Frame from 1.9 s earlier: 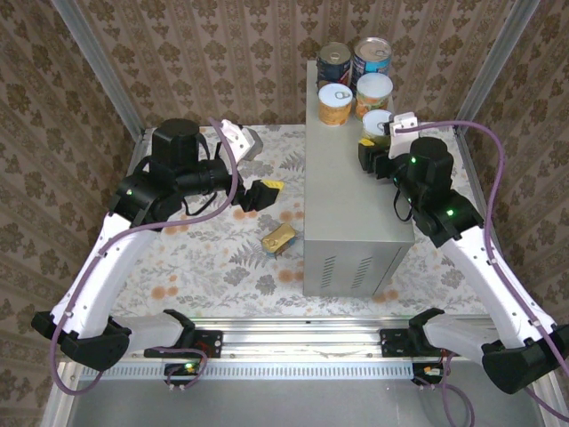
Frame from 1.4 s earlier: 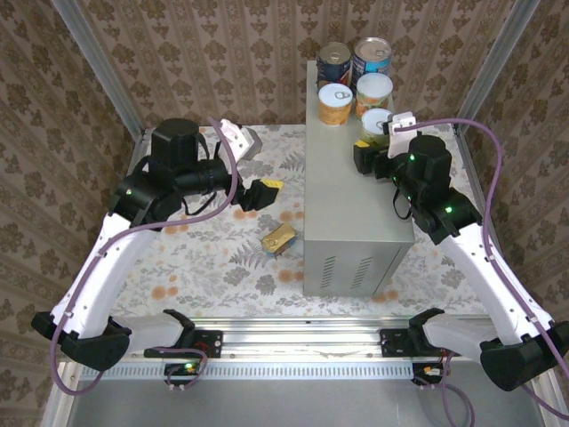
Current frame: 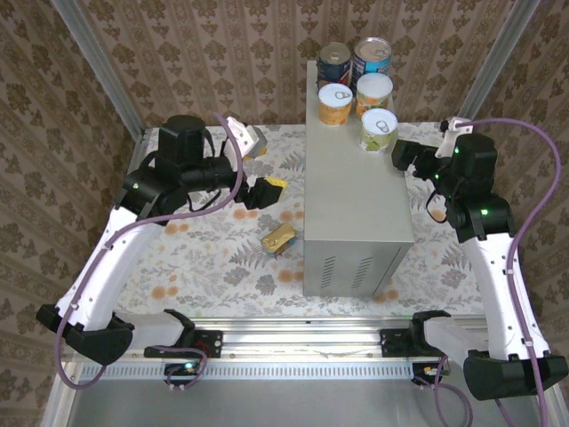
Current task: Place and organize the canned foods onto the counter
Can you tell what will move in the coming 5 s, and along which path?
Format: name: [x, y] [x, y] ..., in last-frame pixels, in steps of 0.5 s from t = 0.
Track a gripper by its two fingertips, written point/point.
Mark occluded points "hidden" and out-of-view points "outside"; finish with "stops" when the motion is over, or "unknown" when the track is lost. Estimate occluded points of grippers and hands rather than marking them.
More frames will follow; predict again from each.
rectangular Spam can: [278, 240] [278, 240] [278, 240] [278, 240] [278, 240] [278, 240] [278, 240] [279, 239] [279, 238] [272, 216] [263, 189]
robot's left gripper: [266, 152]/[285, 184] [266, 150]/[286, 182] [266, 150]/[286, 182] [266, 150]/[285, 182] [266, 153]/[285, 185] [256, 192]/[278, 214] [251, 226]/[277, 238] [256, 236]/[280, 250] [261, 236]/[279, 248] [255, 229]/[269, 238] [235, 190]/[251, 197]
robot's right gripper: [402, 143]/[438, 149] [397, 143]/[432, 149] [394, 142]/[429, 147] [397, 144]/[433, 147] [372, 169]/[409, 156] [318, 209]/[347, 173] [303, 230]/[324, 189] [304, 230]/[326, 188] [307, 229]/[328, 187] [309, 227]/[331, 185] [328, 197]/[363, 162]

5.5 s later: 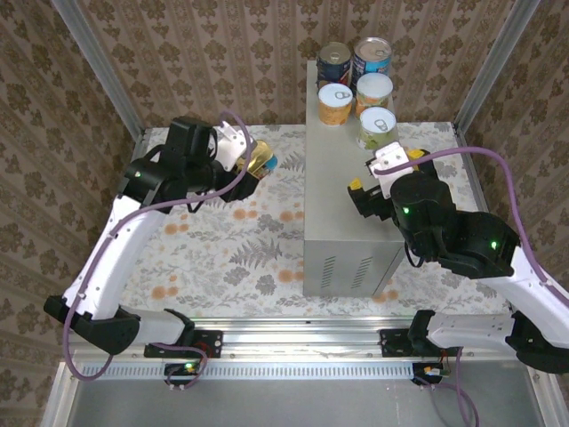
rectangular Spam can: [254, 163] [280, 162] [304, 158] [317, 153] [322, 151] [325, 152] [324, 151] [324, 151] [324, 148] [329, 139] [332, 133]
robot's left gripper: [239, 167]/[255, 180] [265, 164]/[276, 182] [287, 155]/[298, 173] [302, 150]/[312, 168] [309, 147]/[319, 166] [311, 143]/[324, 167] [295, 143]/[310, 169] [300, 148]/[313, 169] [311, 148]/[319, 163] [316, 139]/[324, 152] [313, 133]/[324, 149]
robot's right gripper: [360, 178]/[405, 156] [389, 191]/[437, 176] [392, 198]/[438, 183] [391, 201]/[436, 184] [391, 203]/[437, 186] [389, 204]/[434, 187] [384, 203]/[429, 186] stops

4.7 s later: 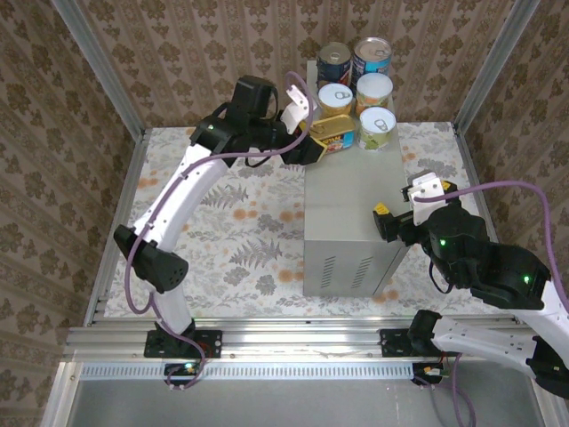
robot's left gripper: [316, 135]/[325, 149] [311, 130]/[324, 149] [308, 125]/[322, 143] [306, 122]/[320, 141] [301, 127]/[316, 147] [266, 108]/[286, 125] [271, 108]/[292, 123] [285, 104]/[304, 121] [290, 107]/[309, 124] [277, 110]/[299, 127] [238, 127]/[266, 141]
robot's right gripper: [381, 203]/[425, 185] [382, 202]/[426, 185] [382, 202]/[426, 185] [382, 202]/[426, 185] [382, 202]/[426, 184] [381, 201]/[425, 184] [379, 201]/[423, 184] [379, 201]/[423, 184] [380, 201]/[424, 184] [378, 198]/[423, 180] [389, 125]/[440, 116]

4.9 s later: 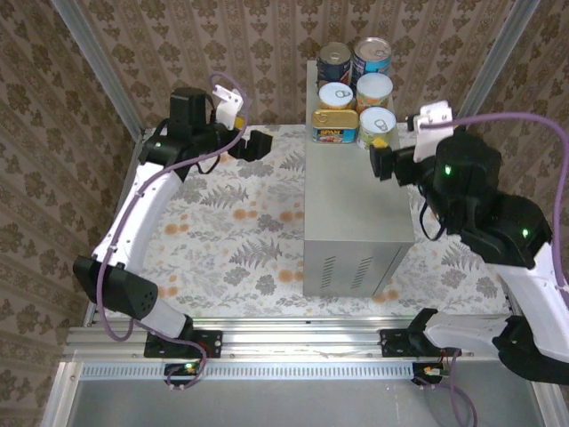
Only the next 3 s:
robot's left gripper: [245, 123]/[271, 138] [190, 144]/[224, 149] [167, 183]/[201, 181] [167, 195]/[199, 194] [167, 208]/[198, 206] [166, 202]/[197, 200] [166, 202]/[197, 200]
robot's right gripper: [381, 140]/[432, 127] [442, 123]/[491, 132] [436, 183]/[473, 196] [414, 198]/[446, 207] [406, 194]/[437, 201] [385, 199]/[417, 200] [384, 198]/[415, 199]

